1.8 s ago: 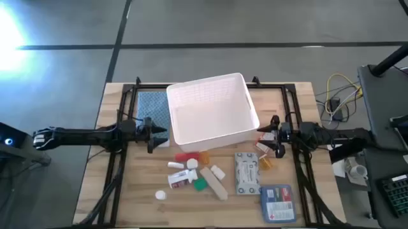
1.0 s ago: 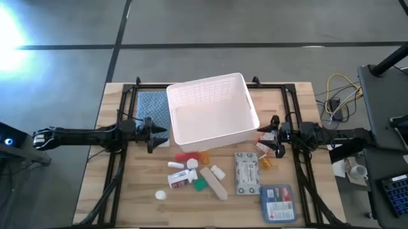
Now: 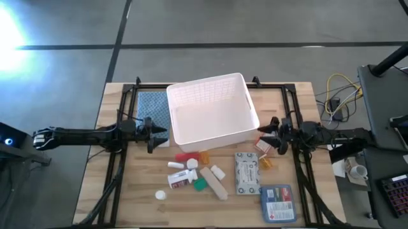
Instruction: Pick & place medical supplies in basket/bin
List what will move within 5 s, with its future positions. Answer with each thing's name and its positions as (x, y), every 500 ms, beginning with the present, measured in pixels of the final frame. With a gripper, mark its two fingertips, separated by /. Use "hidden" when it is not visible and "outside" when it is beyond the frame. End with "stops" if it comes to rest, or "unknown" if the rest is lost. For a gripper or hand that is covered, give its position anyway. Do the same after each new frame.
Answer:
orange pill bottle with white cap: (266, 162) (266, 162) (266, 162) hidden hidden hidden hidden hidden hidden hidden (233, 119)
robot's right gripper: (259, 137)/(257, 130) (264, 152)/(260, 153) (256, 148)/(259, 148) (264, 165)/(273, 162) (268, 170)/(276, 165) (271, 168)/(278, 163) (268, 170)/(275, 165) (264, 166)/(272, 162) (264, 167)/(271, 163) (254, 177)/(259, 173) (228, 111)/(234, 109)

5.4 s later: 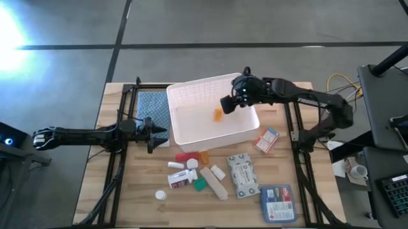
orange pill bottle with white cap: (218, 114) (212, 114) (207, 114) (201, 114) (203, 114) stops
small white pill bottle: (163, 143) (163, 143) (163, 143) (163, 143) (163, 143) hidden hidden hidden hidden (201, 117) (198, 121)
robot's left gripper: (167, 132)/(169, 140) (166, 131)/(169, 138) (166, 130)/(169, 130) (154, 135)/(159, 143) (158, 142)/(161, 152) (162, 139)/(163, 150) (167, 149)/(168, 159) (163, 153)/(164, 159) (170, 128)/(173, 135) (196, 103)/(200, 110) (183, 113)/(188, 125)
robot's right gripper: (221, 103)/(230, 99) (220, 107)/(228, 100) (223, 121)/(232, 112) (223, 121)/(232, 112) (224, 123)/(232, 113) (224, 123)/(232, 113) (225, 117)/(233, 107) (226, 114)/(234, 103) (227, 108)/(235, 99) stops

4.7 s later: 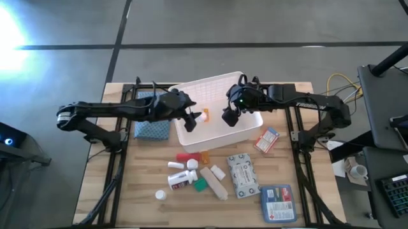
small white pill bottle: (201, 117) (195, 123) (192, 127) stops
robot's left gripper: (196, 102)/(201, 111) (166, 133)/(168, 145) (148, 164)/(149, 175) (140, 179)/(138, 191) (140, 183)/(135, 195) (152, 192)/(149, 204) (161, 195)/(160, 209) (160, 190)/(160, 206) (164, 189)/(164, 205) (163, 189)/(163, 201) (160, 191)/(160, 198)
robot's right gripper: (224, 110)/(232, 100) (224, 105)/(232, 95) (221, 111)/(229, 100) (224, 145)/(230, 135) (246, 168)/(254, 159) (261, 186)/(267, 177) (269, 184)/(275, 173) (267, 181)/(272, 170) stops

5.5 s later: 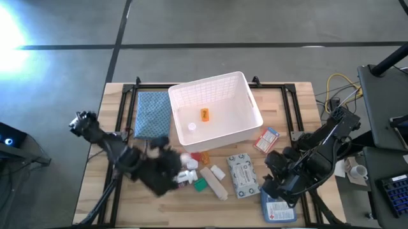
orange pill bottle with white cap: (205, 114) (206, 113) (206, 113) (206, 113) (207, 113) (207, 113) (207, 113) (207, 113) (207, 113) (202, 112) (192, 111)
small white pill bottle: (184, 158) (192, 128) (192, 115) (185, 115) stops
small white pill bottle: (218, 172) (218, 172) (218, 172) (218, 172) (218, 172) (218, 172) hidden hidden hidden (217, 115) (222, 102)
robot's left gripper: (184, 151)/(187, 159) (191, 101)/(199, 113) (181, 130)/(185, 147) (159, 159)/(166, 174) (162, 171)/(169, 184) (164, 171)/(169, 186) (164, 171)/(170, 186) (164, 171)/(169, 185) (165, 168)/(170, 183) (163, 166)/(169, 180) (166, 160)/(168, 175)
robot's right gripper: (264, 177)/(270, 167) (262, 178)/(269, 169) (256, 178)/(264, 169) (265, 169)/(274, 163) (240, 175)/(247, 172) (218, 179)/(224, 172) (216, 178)/(222, 172) (216, 178)/(220, 173) (205, 172)/(208, 166) (215, 117)/(223, 111) (215, 129)/(224, 119)

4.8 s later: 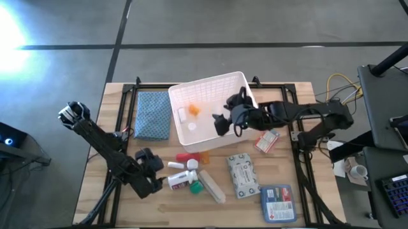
slim white tube: (176, 165) (176, 165) (176, 165) (176, 166) (178, 166) (194, 136) (202, 118) (200, 123) stops
robot's left gripper: (161, 163)/(167, 177) (172, 156)/(173, 168) (173, 159)/(173, 169) (175, 163)/(175, 169) (171, 167)/(171, 169) (194, 140)/(195, 142) (199, 94)/(204, 101) (185, 130)/(189, 145) (169, 158)/(174, 172) (179, 171)/(183, 185) (203, 166)/(208, 176)
robot's right gripper: (213, 117)/(223, 109) (219, 139)/(228, 130) (218, 141)/(227, 132) (217, 140)/(227, 132) (217, 138)/(227, 130) (223, 128)/(232, 119) (233, 141)/(242, 131) (248, 148)/(258, 140) (249, 186)/(259, 180) (249, 185)/(259, 182) (248, 178)/(257, 174)

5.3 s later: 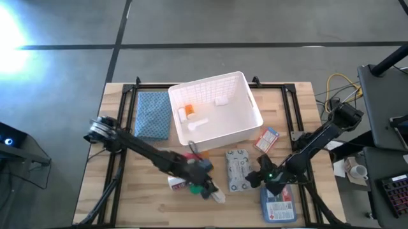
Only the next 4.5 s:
grey patterned packet: (238, 170) (237, 170) (236, 170) (230, 169) (227, 171) (224, 177) (221, 165) (222, 149) (223, 132) (224, 119)
robot's left gripper: (214, 180)/(220, 190) (223, 176)/(229, 189) (216, 175)/(221, 187) (216, 176)/(221, 188) (216, 176)/(221, 189) (214, 182)/(220, 195) (215, 170)/(224, 182) (205, 107)/(216, 119) (178, 104)/(188, 115) (169, 157)/(175, 172)
robot's right gripper: (245, 178)/(252, 175) (245, 171)/(252, 171) (242, 164)/(249, 165) (232, 164)/(237, 164) (235, 165)/(236, 165) (233, 172)/(233, 172) (231, 159)/(231, 159) (230, 106)/(230, 106) (234, 109)/(234, 108) (232, 155)/(233, 154)

